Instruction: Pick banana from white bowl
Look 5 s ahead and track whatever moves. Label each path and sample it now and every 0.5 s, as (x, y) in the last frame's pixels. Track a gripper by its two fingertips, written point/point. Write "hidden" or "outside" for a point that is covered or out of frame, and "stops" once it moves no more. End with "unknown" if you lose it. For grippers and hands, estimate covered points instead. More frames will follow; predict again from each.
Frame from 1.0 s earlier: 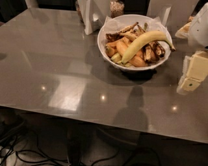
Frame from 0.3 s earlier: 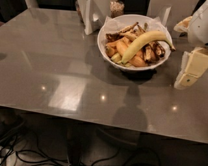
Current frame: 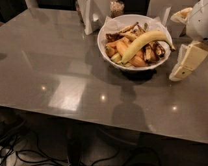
robot gripper: (171, 19)/(173, 79) (163, 6)/(161, 65) (155, 0)/(152, 52) (154, 0)/(151, 52) (148, 0)/(150, 50) (149, 8)/(153, 46) (151, 15)/(156, 45) (151, 19)/(156, 45) (151, 23)/(155, 43) (148, 26)/(153, 45) (145, 29)/(151, 47)

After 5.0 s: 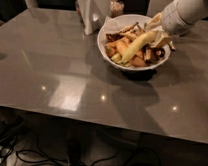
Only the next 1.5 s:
robot gripper: (145, 29)/(151, 47) (146, 30)/(150, 46) (145, 31)/(150, 46) (149, 27)/(152, 42)

